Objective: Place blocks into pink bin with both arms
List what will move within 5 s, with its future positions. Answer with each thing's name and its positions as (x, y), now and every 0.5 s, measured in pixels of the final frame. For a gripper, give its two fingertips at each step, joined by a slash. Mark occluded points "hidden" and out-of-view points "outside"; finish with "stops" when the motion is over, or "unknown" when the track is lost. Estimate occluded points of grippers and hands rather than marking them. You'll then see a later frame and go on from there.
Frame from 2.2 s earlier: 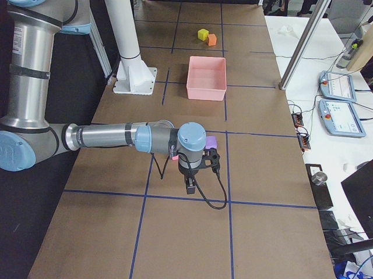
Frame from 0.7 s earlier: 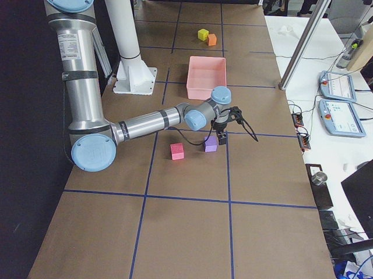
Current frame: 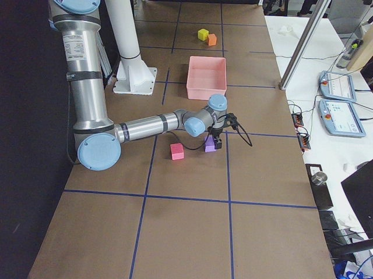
purple block: (210, 144) (210, 144) (214, 136) (219, 118) (217, 87) (209, 84) (203, 83) (203, 83) (203, 83) hidden hidden
robot's left gripper: outside outside outside outside outside outside (212, 4)/(209, 8) (210, 15)/(211, 19) (210, 25)/(212, 30) (210, 32)/(213, 37) (209, 35)/(212, 41)
robot's right gripper: (211, 135)/(216, 148) (207, 138)/(212, 151) (208, 139)/(211, 147) (218, 115)/(220, 124) (216, 85)/(215, 93) (206, 68)/(204, 75) (206, 64)/(203, 74) (217, 73)/(216, 83) (228, 91)/(233, 103) (232, 107)/(240, 119) (231, 111)/(239, 124)

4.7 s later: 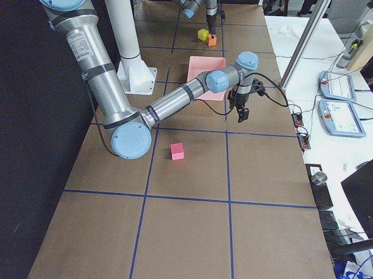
pinkish-red block: (177, 151) (177, 151) (177, 151) (177, 151) (177, 151) (177, 151) (177, 151) (177, 151) (177, 151) (177, 151) (182, 138)
orange block: (212, 40) (213, 39) (214, 39) (216, 38) (218, 42) (212, 54) (207, 66) (205, 71) stops
robot's left gripper: (210, 33)/(212, 39) (209, 37)/(212, 43) (210, 39)/(212, 42) (217, 38)/(217, 41) (216, 41)/(216, 44) (207, 50)/(207, 56) (205, 52)/(205, 57) (204, 52)/(204, 58) (203, 52)/(203, 58) (203, 52)/(203, 58) (201, 50)/(200, 56)
robot's right gripper: (231, 109)/(240, 122) (230, 113)/(238, 126) (228, 116)/(235, 129) (216, 125)/(223, 139) (206, 127)/(212, 141) (203, 126)/(209, 141) (194, 131)/(198, 146) (182, 139)/(185, 154) (177, 141)/(179, 155) (175, 145)/(177, 158) (178, 140)/(179, 149)

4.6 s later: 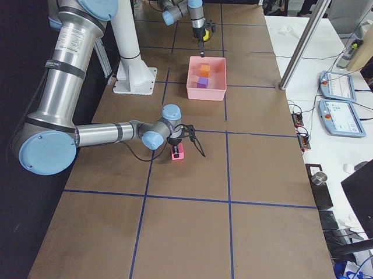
pinkish-red block: (177, 151) (183, 136) (189, 121) (195, 101) (200, 78) (198, 81) (195, 86) stops
robot's left gripper: (203, 52)/(203, 58) (201, 48)/(200, 55) (205, 37)/(201, 43) (212, 25)/(206, 31) (211, 20)/(205, 25) (211, 21)/(204, 26) (212, 26)/(205, 30) (211, 27)/(205, 32) (207, 30)/(202, 34) (205, 33)/(199, 37) (204, 35)/(200, 38)
robot's right gripper: (175, 145)/(177, 157) (179, 138)/(180, 147) (188, 116)/(189, 124) (199, 85)/(198, 92) (200, 70)/(198, 77) (200, 66)/(197, 76) (198, 69)/(195, 78) (198, 71)/(195, 80) (197, 72)/(194, 82) stops

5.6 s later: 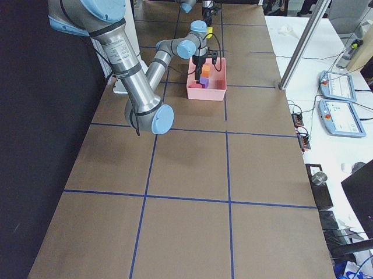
yellow block: (208, 33) hidden (207, 59) hidden hidden hidden (215, 85) stops
robot's left gripper: (209, 32)/(206, 35) (215, 35)/(213, 38) (208, 53)/(207, 57) (205, 65)/(205, 71) (208, 58)/(206, 65) (216, 38)/(212, 43) (221, 14)/(216, 19) outside/(208, 2) outside stops
robot's right gripper: (201, 74)/(199, 83) (208, 82)/(209, 92) (214, 97)/(218, 108) (213, 107)/(219, 120) (212, 116)/(218, 130) (205, 139)/(212, 154) (188, 165)/(194, 184) (180, 174)/(183, 195) stops

